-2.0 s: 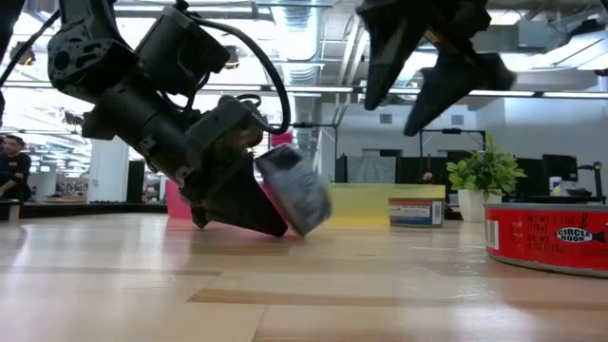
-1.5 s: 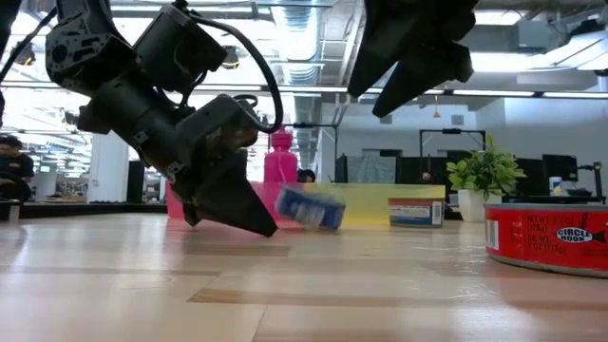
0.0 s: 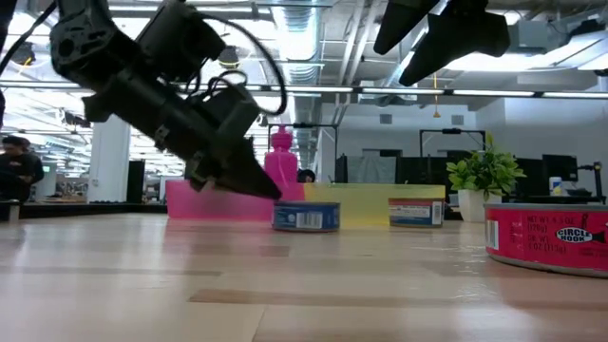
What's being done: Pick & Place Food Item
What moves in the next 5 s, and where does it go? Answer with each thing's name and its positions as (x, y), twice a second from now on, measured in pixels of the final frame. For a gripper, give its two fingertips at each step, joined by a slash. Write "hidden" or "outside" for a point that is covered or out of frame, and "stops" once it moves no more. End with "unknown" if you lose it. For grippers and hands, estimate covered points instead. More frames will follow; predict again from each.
blue can with black tape: (306, 217) (305, 217) (270, 200) (246, 189) (250, 189) (252, 194) (256, 205) (259, 214) (264, 211) (269, 199) (257, 203)
robot's left gripper: (277, 195)/(277, 195) (268, 202)/(268, 202) (248, 229)/(248, 229) (249, 226)/(249, 226) (253, 222)/(253, 222) (261, 205)/(261, 205) (252, 204)/(252, 204) (245, 176)/(245, 176) (237, 201)/(237, 201) (225, 224)/(225, 224) (226, 221)/(226, 221)
robot's right gripper: (380, 55)/(403, 84) (373, 61)/(397, 88) (369, 64)/(396, 91) (333, 66)/(355, 88) (289, 90)/(310, 102) (257, 121)/(277, 130) (260, 136)/(282, 144) (283, 50)/(302, 73) (285, 61)/(305, 84) (296, 94)/(322, 112) (280, 119)/(302, 130)

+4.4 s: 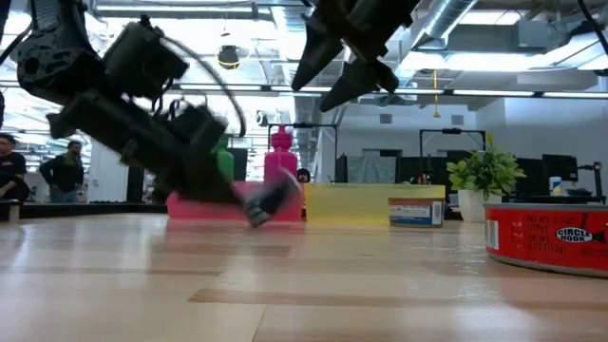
blue can with black tape: (272, 198) (260, 202) (248, 207) (236, 212) (231, 196) (239, 202) (244, 214) stops
robot's left gripper: (232, 215)/(232, 215) (228, 219)/(228, 219) (237, 160)/(237, 160) (219, 182)/(219, 182) (231, 207)/(231, 207) (220, 216)/(220, 216) (239, 201)/(239, 201) (208, 183)/(208, 183) (221, 191)/(221, 191) (220, 198)/(220, 198) (220, 198)/(220, 198)
robot's right gripper: (295, 90)/(321, 110) (289, 108)/(311, 121) (286, 97)/(307, 112) (291, 84)/(311, 102) (301, 99)/(321, 116) (292, 95)/(314, 113) (277, 127)/(299, 147) (269, 186)/(288, 185) (331, 151)/(343, 149) (307, 147)/(321, 152) (264, 123)/(285, 129)

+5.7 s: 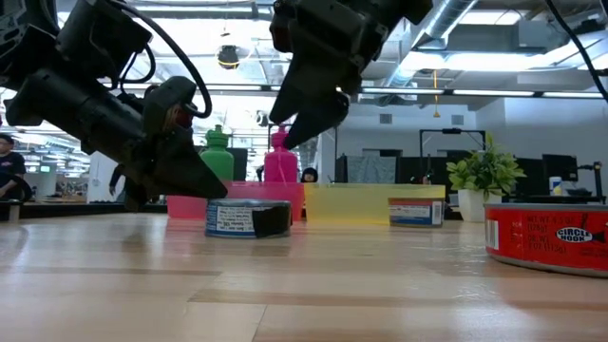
blue can with black tape: (248, 219) (248, 219) (248, 219) (254, 219) (278, 219) (288, 219) (304, 220) (307, 222) (298, 222) stops
robot's left gripper: (223, 194)/(223, 194) (224, 192)/(224, 192) (226, 190)/(226, 190) (225, 191)/(225, 191) (225, 192)/(225, 192) (225, 192)/(225, 192) (225, 192)/(225, 192) (225, 192)/(225, 192) (233, 135)/(233, 135) (252, 146)/(252, 146) (261, 212)/(261, 212)
robot's right gripper: (275, 121)/(287, 146) (275, 138)/(287, 144) (244, 154)/(256, 163) (240, 210)/(255, 205) (261, 191)/(278, 188) (271, 209)/(289, 213) (286, 222)/(303, 224) (296, 215)/(309, 221) (293, 92)/(296, 99) (356, 74)/(359, 81) (393, 92)/(397, 99)

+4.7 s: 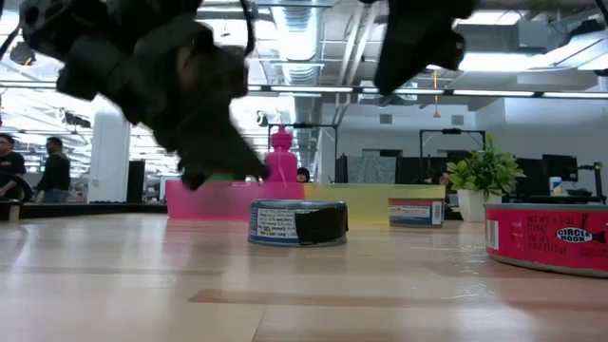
blue can with black tape: (298, 222) (302, 221) (299, 213) (284, 205) (269, 197) (256, 191) (259, 192) (274, 192) (285, 192) (290, 192) (298, 182)
robot's left gripper: (264, 171)/(264, 171) (243, 223)/(243, 223) (238, 223)/(238, 223) (238, 223)/(238, 223) (230, 229)/(230, 229) (224, 236)/(224, 236) (230, 229)/(230, 229) (253, 173)/(253, 173) (253, 172)/(253, 172) (262, 159)/(262, 159) (255, 172)/(255, 172)
robot's right gripper: (378, 88)/(381, 94) (392, 87)/(400, 101) (384, 135)/(399, 144) (346, 247)/(359, 239) (315, 169)/(325, 171) (291, 166)/(302, 168) (294, 87)/(311, 106) (295, 110)/(334, 141) (271, 141)/(313, 168) (265, 144)/(305, 169) (280, 181)/(307, 194)

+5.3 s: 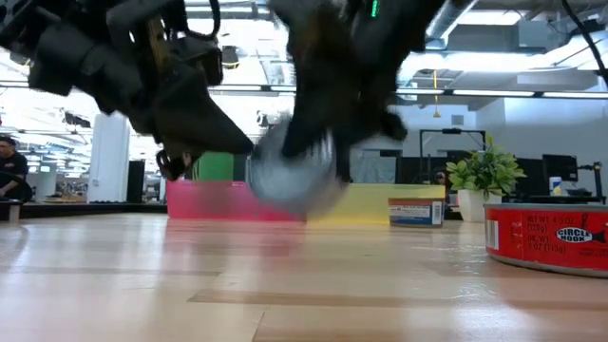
blue can with black tape: (296, 166) hidden hidden hidden (368, 71) (339, 136) (338, 166) (340, 184) (339, 197) (339, 202) (339, 203)
robot's left gripper: (246, 149)/(246, 149) (229, 20)/(229, 20) outside outside outside outside outside stops
robot's right gripper: (288, 160)/(305, 171) outside outside outside (344, 66)/(352, 77) (326, 125)/(332, 136) (324, 172)/(332, 181) (326, 176)/(335, 184) (322, 184)/(331, 192) (327, 186)/(336, 194) (347, 177)/(352, 173)

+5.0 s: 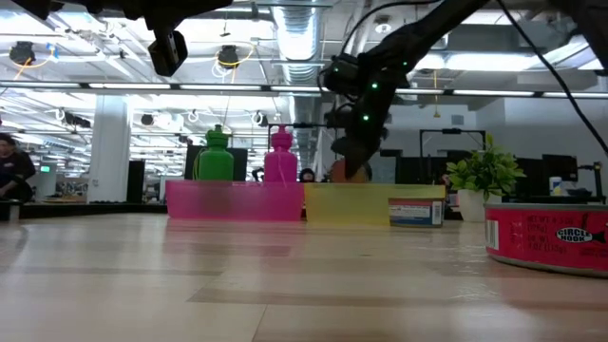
blue can with black tape: (339, 203) (337, 203) (336, 203) (334, 198) (338, 197) (344, 198) (344, 198) (343, 198) (348, 198) (352, 198) (356, 198)
robot's left gripper: outside outside (229, 1)/(229, 1) (229, 2)/(229, 2) (229, 2)/(229, 2) (227, 10)/(227, 10) stops
robot's right gripper: (347, 177)/(352, 173) (338, 195)/(340, 189) (336, 197)/(339, 188) (326, 191)/(332, 182) (308, 131)/(311, 137) (341, 143)/(343, 149) (346, 177)/(343, 178) (343, 175)/(341, 176) (340, 171)/(336, 171) (340, 183)/(338, 182) (349, 147)/(344, 151)

